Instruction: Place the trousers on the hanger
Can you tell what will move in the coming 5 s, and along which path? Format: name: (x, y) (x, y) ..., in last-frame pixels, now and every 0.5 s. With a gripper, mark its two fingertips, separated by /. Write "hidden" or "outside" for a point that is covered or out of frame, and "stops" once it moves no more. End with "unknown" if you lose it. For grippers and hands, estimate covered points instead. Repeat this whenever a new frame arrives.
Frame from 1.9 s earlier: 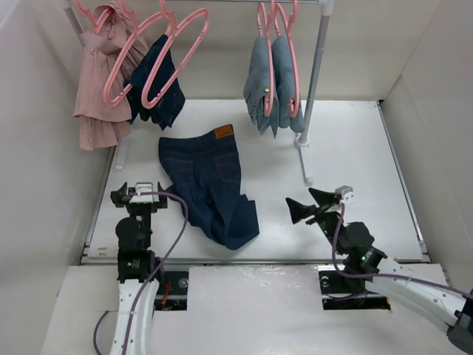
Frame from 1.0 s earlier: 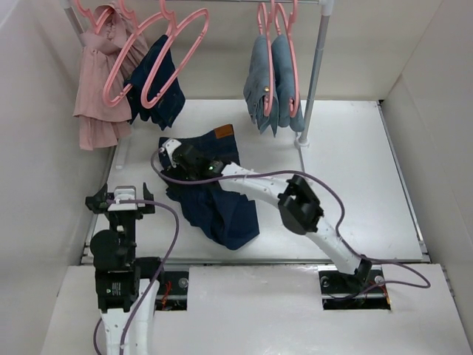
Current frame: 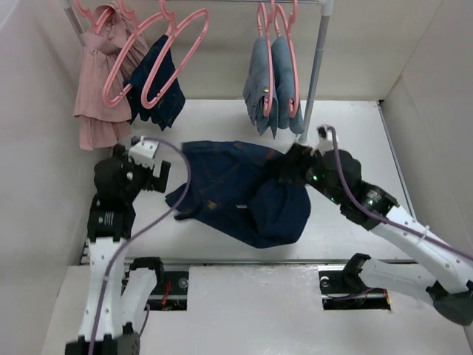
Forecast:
dark blue denim trousers: (242, 192) (251, 221) (251, 221) (251, 221) (251, 220) (255, 212) (283, 194) (285, 198) (283, 185) (271, 183) (262, 184)
robot's left gripper: (137, 157)/(167, 168) (184, 175)/(194, 201) (155, 176)/(172, 194) (178, 189)/(190, 208) (182, 197)/(183, 198) (144, 184)/(145, 185) (171, 179)/(184, 195) (190, 183)/(193, 187) (144, 129)/(146, 130) (144, 207)/(146, 210) (137, 167)/(148, 183)
robot's right gripper: (265, 165)/(282, 167) (285, 187)/(308, 191) (242, 222)/(253, 199) (239, 234)/(238, 212) (242, 230)/(242, 228) (243, 175)/(243, 175) (347, 178)/(347, 178) (353, 179)/(353, 179) (377, 147)/(377, 147) (379, 173)/(379, 173) (374, 179)/(374, 179)

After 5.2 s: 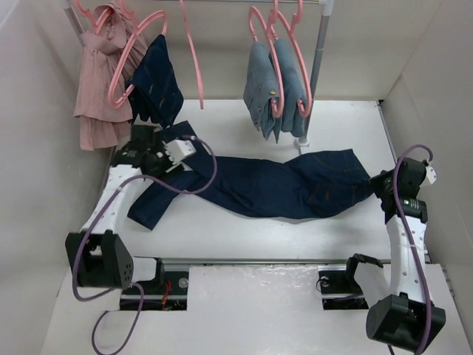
dark blue denim trousers: (260, 184) (263, 184) (256, 189) (250, 193) (247, 194) (248, 193) (259, 199) stops
robot's left gripper: (156, 159)/(166, 177) (159, 199)/(160, 201) (149, 193)/(154, 218) (203, 168)/(206, 192) (217, 173)/(214, 187) (204, 174)/(204, 176) (189, 223)/(187, 236) (187, 152)/(200, 159) (183, 146)/(200, 148) (192, 154)/(193, 154) (178, 153)/(179, 153)
robot's right gripper: (373, 179)/(373, 179) (377, 173)/(377, 173) (375, 180)/(375, 180) (368, 179)/(368, 179) (367, 180)/(367, 180) (381, 172)/(381, 172) (397, 168)/(397, 168) (397, 170)/(397, 170) (393, 175)/(393, 175) (392, 175)/(392, 175) (393, 168)/(393, 168)

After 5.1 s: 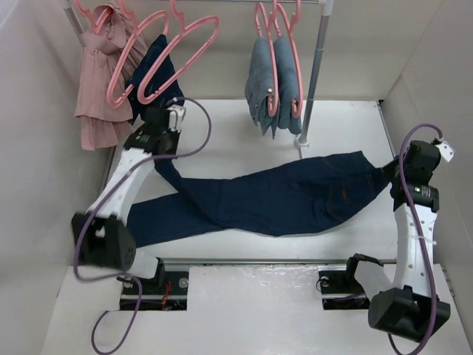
dark blue denim trousers: (260, 200) (262, 200) (262, 200) (264, 196) (266, 186) (266, 186) (264, 185) (259, 182) (258, 180) (265, 185) (265, 184)
robot's left gripper: (170, 153)/(172, 153) (116, 220)/(136, 230) (96, 225)/(119, 229) (124, 228)/(126, 228) (120, 184)/(130, 188) (147, 181)/(157, 187) (145, 176)/(156, 186) (144, 181)/(146, 182) (114, 170)/(116, 171) (113, 194)/(121, 201) (127, 178)/(138, 187)
robot's right gripper: (392, 166)/(392, 166) (391, 155)/(391, 155) (402, 153)/(402, 153) (405, 156)/(405, 156) (397, 167)/(397, 167) (391, 169)/(391, 169) (390, 169)/(390, 169) (391, 167)/(391, 167) (394, 157)/(394, 157) (377, 148)/(377, 148) (375, 145)/(375, 145)

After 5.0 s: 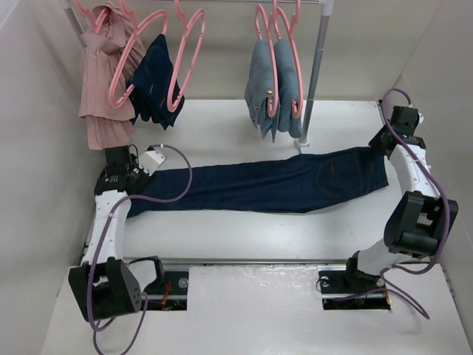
dark blue denim trousers: (265, 184) (264, 185) (261, 186) (261, 186) (261, 186) (258, 185) (255, 183) (253, 184) (251, 185) (256, 186) (259, 184)
robot's left gripper: (126, 179)/(137, 188) (135, 194)/(147, 202) (106, 177)/(122, 176) (126, 189)/(137, 186) (130, 189)/(132, 189) (119, 179)/(121, 178) (117, 173)/(119, 172) (118, 174)/(120, 174) (112, 177)/(114, 177) (113, 179)/(115, 179) (121, 175)/(123, 175)
robot's right gripper: (375, 145)/(375, 145) (374, 146)/(374, 146) (375, 144)/(375, 144) (378, 146)/(378, 146) (380, 148)/(380, 148) (380, 148)/(380, 148) (370, 147)/(370, 147) (369, 146)/(369, 146) (400, 154)/(400, 154) (390, 160)/(390, 160) (375, 150)/(375, 150)

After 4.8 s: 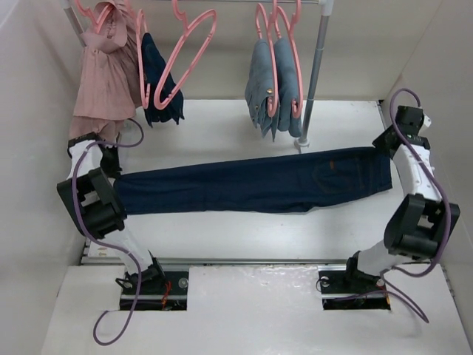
dark blue denim trousers: (260, 183) (258, 185) (257, 185) (255, 185) (252, 185) (265, 183) (293, 186) (273, 189) (256, 194) (250, 196) (249, 192)
robot's left gripper: (118, 177)/(120, 176) (115, 178)/(128, 176) (114, 184)/(127, 183) (118, 194)/(131, 193) (126, 193)/(139, 192) (145, 188)/(158, 190) (159, 187)/(170, 189) (174, 190)/(185, 193) (180, 191)/(182, 191) (179, 191)/(182, 191) (167, 191)/(176, 193)
robot's right gripper: (380, 147)/(380, 147) (364, 146)/(382, 160) (384, 159)/(399, 180) (373, 181)/(379, 192) (390, 169)/(391, 170) (402, 118)/(404, 120) (351, 116)/(353, 116) (289, 157)/(292, 157) (236, 148)/(238, 148) (204, 173)/(206, 172) (217, 162)/(219, 161)

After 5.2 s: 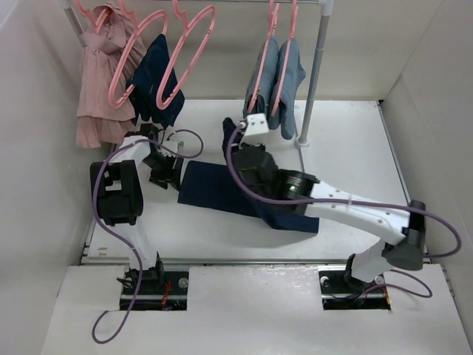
dark blue denim trousers: (248, 191) (251, 194) (258, 190) (275, 199) (269, 218) (242, 219) (224, 219) (220, 215) stops
robot's left gripper: (169, 187)/(180, 189) (172, 186)/(187, 189) (180, 192)/(182, 193) (149, 218)/(151, 219) (148, 225)/(150, 226) (158, 218)/(161, 219) (149, 214)/(159, 215) (124, 202)/(137, 201) (132, 181)/(147, 182) (148, 206)/(162, 209) (140, 209)/(155, 213)
robot's right gripper: (237, 146)/(240, 145) (242, 155)/(244, 154) (280, 146)/(282, 146) (388, 152)/(390, 153) (357, 146)/(359, 146) (229, 161)/(232, 161) (189, 185)/(191, 185) (162, 210)/(172, 200) (175, 236)/(190, 216) (269, 232)/(293, 236) (282, 221)/(287, 224)

